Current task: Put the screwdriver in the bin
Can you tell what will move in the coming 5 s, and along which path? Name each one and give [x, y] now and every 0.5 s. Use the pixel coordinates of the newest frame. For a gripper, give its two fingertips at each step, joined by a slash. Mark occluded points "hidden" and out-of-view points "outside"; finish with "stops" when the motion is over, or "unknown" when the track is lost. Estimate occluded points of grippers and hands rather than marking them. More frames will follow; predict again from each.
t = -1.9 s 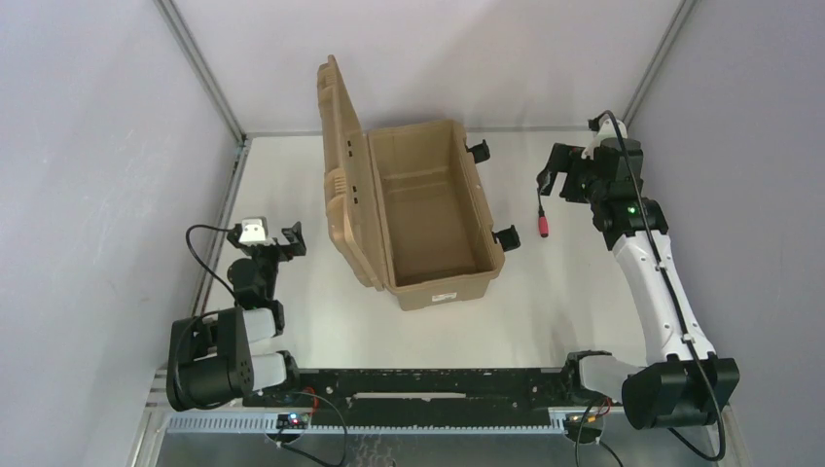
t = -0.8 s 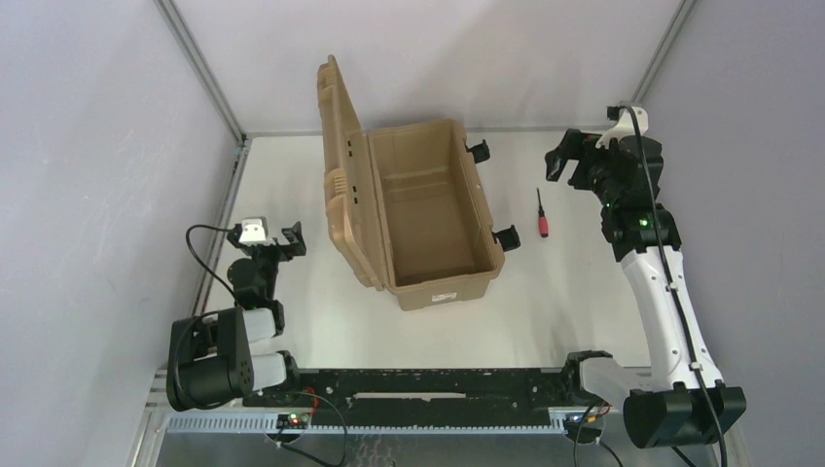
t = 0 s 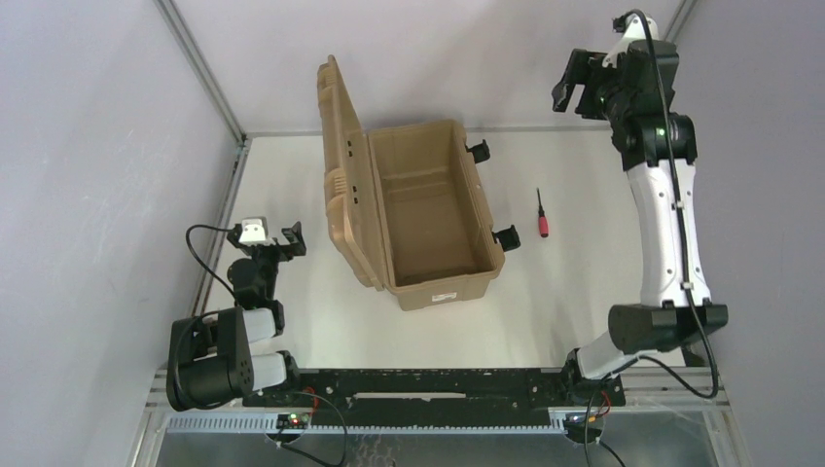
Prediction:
red-handled screwdriver: [541, 215] [541, 215] [541, 215] [541, 215] [541, 215] [541, 215] [542, 215] [542, 211] [529, 193] [519, 158] [512, 121]
right gripper: [557, 110]/[581, 115] [543, 129]/[567, 131] [535, 188]/[565, 191] [532, 208]/[558, 211] [533, 222]/[553, 224] [537, 226]/[549, 227] [539, 225]/[548, 226] [536, 222]/[546, 224] [523, 204]/[533, 208] [513, 169]/[522, 174] [504, 133]/[514, 140]

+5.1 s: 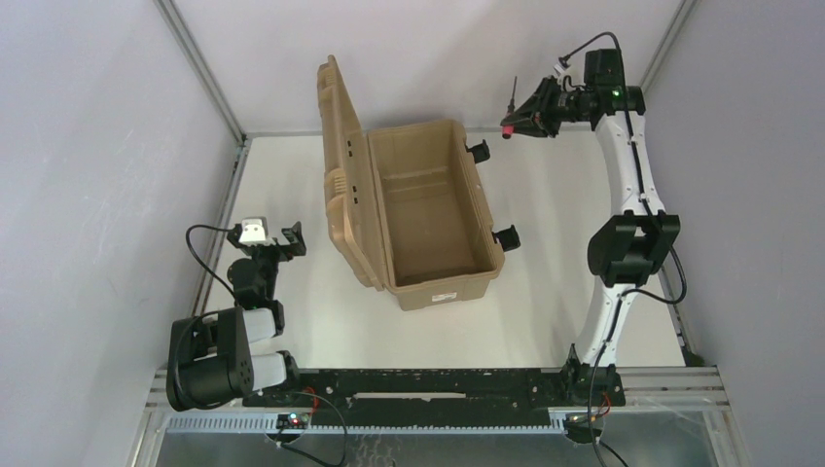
red-handled screwdriver: [511, 111] [468, 112] [443, 145] [426, 188] [428, 217] stops
right gripper: [501, 124]/[512, 130] [459, 126]/[470, 132] [435, 160]/[446, 163] [420, 201]/[431, 203] [423, 228]/[434, 228] [422, 231]/[433, 231] [418, 229]/[435, 229] [414, 213]/[435, 214] [414, 178]/[438, 178] [440, 148]/[466, 146] [486, 136]/[512, 138]

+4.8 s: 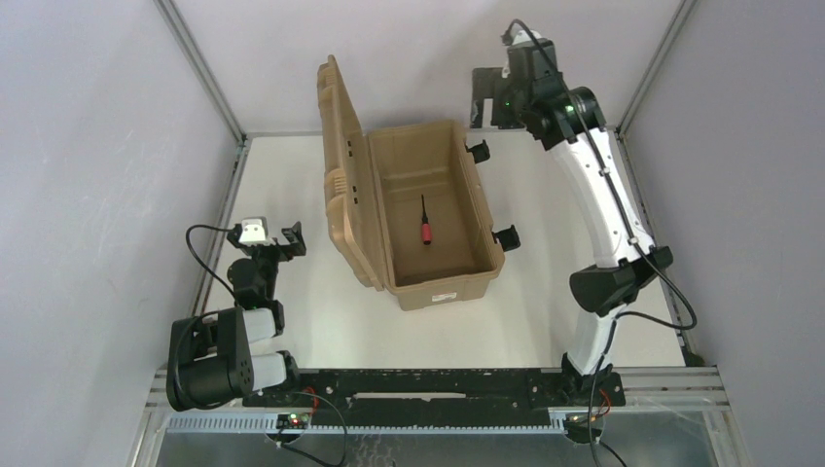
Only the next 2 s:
right gripper: [474, 126]/[500, 128] [510, 154]/[534, 158] [541, 181]/[564, 188] [538, 207]/[561, 214] [538, 216]/[560, 223]

